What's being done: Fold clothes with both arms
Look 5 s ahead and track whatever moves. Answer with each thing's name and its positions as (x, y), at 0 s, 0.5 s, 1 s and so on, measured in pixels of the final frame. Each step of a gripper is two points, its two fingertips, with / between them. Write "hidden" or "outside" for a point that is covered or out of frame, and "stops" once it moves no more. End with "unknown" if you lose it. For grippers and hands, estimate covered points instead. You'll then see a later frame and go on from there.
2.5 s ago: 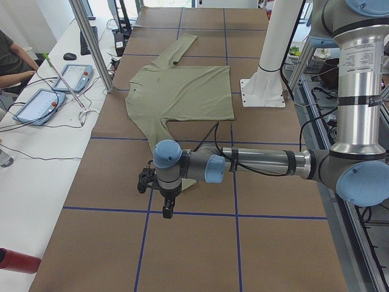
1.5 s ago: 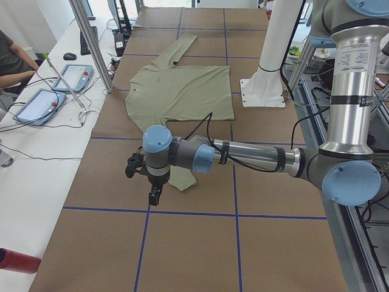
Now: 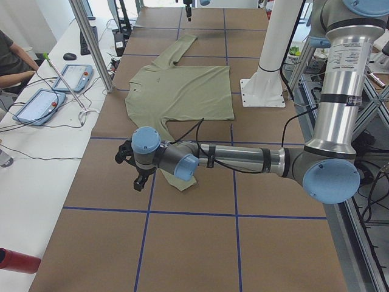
robot's right gripper: (190, 23)/(189, 19) (190, 30)/(188, 25) (189, 35)/(187, 30) (189, 36)/(187, 32) (189, 38)/(187, 33) (190, 38)/(188, 33) (190, 38)/(188, 33) (189, 38)/(188, 36) (188, 37)/(188, 37) (187, 36)/(187, 36) (181, 36)/(181, 36)

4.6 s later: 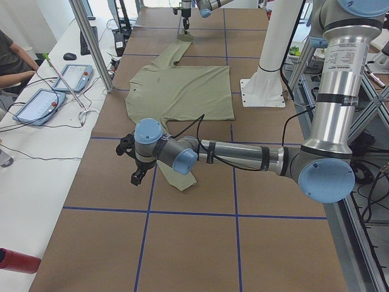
robot's left gripper: (139, 182)/(151, 165) (140, 182)/(152, 166) (140, 182)/(152, 166) (140, 184)/(152, 167) (142, 186)/(154, 169) (142, 186)/(154, 169) (142, 186)/(154, 169) (142, 186)/(154, 169) (142, 187)/(154, 170) (143, 189)/(154, 171) (160, 185)/(164, 166)
robot's right gripper: (186, 35)/(186, 35) (179, 38)/(179, 38) (169, 45)/(169, 45) (159, 58)/(159, 58) (159, 78)/(159, 78) (163, 86)/(163, 86) (164, 91)/(164, 91) (162, 99)/(162, 98) (163, 104)/(161, 99) (163, 103)/(162, 96) (169, 87)/(168, 80)

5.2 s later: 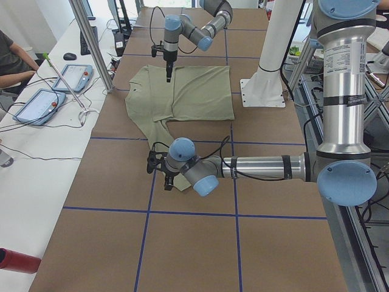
robot's left gripper: (169, 186)/(170, 167) (174, 188)/(175, 170) (180, 190)/(181, 173) (182, 192)/(183, 176) (183, 193)/(183, 178) (183, 193)/(183, 180) (182, 191)/(182, 183) (182, 186)/(182, 185) (183, 176)/(183, 176) (173, 146)/(173, 146) (164, 120)/(164, 119)
robot's right gripper: (169, 79)/(170, 71) (176, 55)/(175, 48) (178, 42)/(177, 36) (178, 40)/(177, 34) (178, 40)/(177, 33) (179, 39)/(178, 32) (179, 39)/(178, 32) (179, 38)/(178, 32) (180, 37)/(179, 31) (182, 35)/(181, 28) (181, 32)/(180, 25)

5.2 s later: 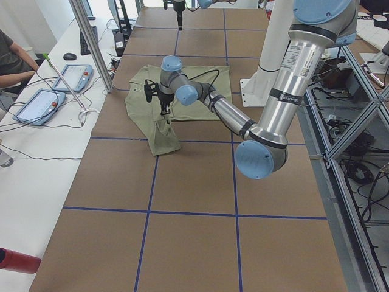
olive green long-sleeved shirt: (175, 99) (176, 95) (177, 92) stops
robot's left gripper: (163, 108)/(163, 108) (162, 79)/(161, 78) (165, 51)/(165, 51) (172, 48)/(172, 48) (179, 56)/(179, 56) (189, 58)/(186, 53) (182, 60)/(177, 49) (186, 70)/(182, 59) (193, 89)/(193, 78) (202, 101)/(202, 88) (210, 105)/(209, 93)
robot's right gripper: (181, 31)/(181, 24) (185, 24)/(183, 18) (188, 20)/(186, 14) (188, 19)/(186, 13) (188, 20)/(186, 13) (186, 20)/(185, 14) (186, 21)/(184, 15) (185, 26)/(184, 21) (191, 41)/(191, 36) (205, 55)/(205, 50) (219, 66)/(219, 60)

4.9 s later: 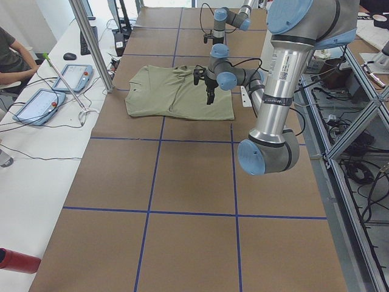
robot's left gripper: (209, 105)/(208, 93) (214, 105)/(213, 93) (214, 104)/(213, 92) (214, 104)/(214, 91) (215, 103)/(214, 91) (215, 102)/(214, 90) (215, 103)/(214, 90) (227, 111)/(224, 100) (236, 118)/(232, 107) (236, 121)/(232, 111) (235, 121)/(232, 112)
robot's right gripper: (217, 65)/(217, 59) (224, 69)/(224, 62) (227, 71)/(226, 65) (228, 71)/(227, 66) (228, 71)/(227, 67) (228, 70)/(228, 68) (228, 68)/(228, 68) (227, 67)/(227, 66) (225, 65)/(225, 65) stops

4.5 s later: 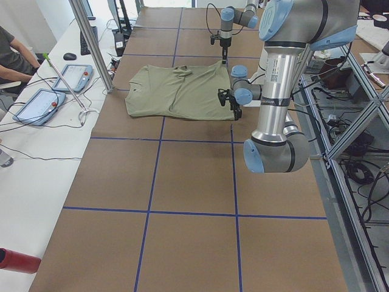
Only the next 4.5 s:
olive green long-sleeved shirt: (180, 92) (180, 92) (180, 92) (180, 92) (180, 92) (180, 92) (184, 89) (191, 87) (200, 86) (198, 88)
robot's left gripper: (236, 121)/(232, 111) (235, 121)/(231, 112) (234, 121)/(230, 114) (233, 120)/(231, 116) (232, 119)/(231, 117) (231, 116)/(231, 115) (233, 107)/(233, 106) (245, 97)/(245, 96) (257, 91)/(257, 90) (249, 88)/(249, 88)
robot's right gripper: (224, 65)/(224, 64) (224, 64)/(224, 64) (223, 64)/(223, 64) (223, 64)/(223, 64) (223, 64)/(223, 63) (222, 62)/(222, 62) (224, 57)/(224, 57) (232, 51)/(232, 51) (241, 46)/(241, 45) (231, 44)/(231, 44)

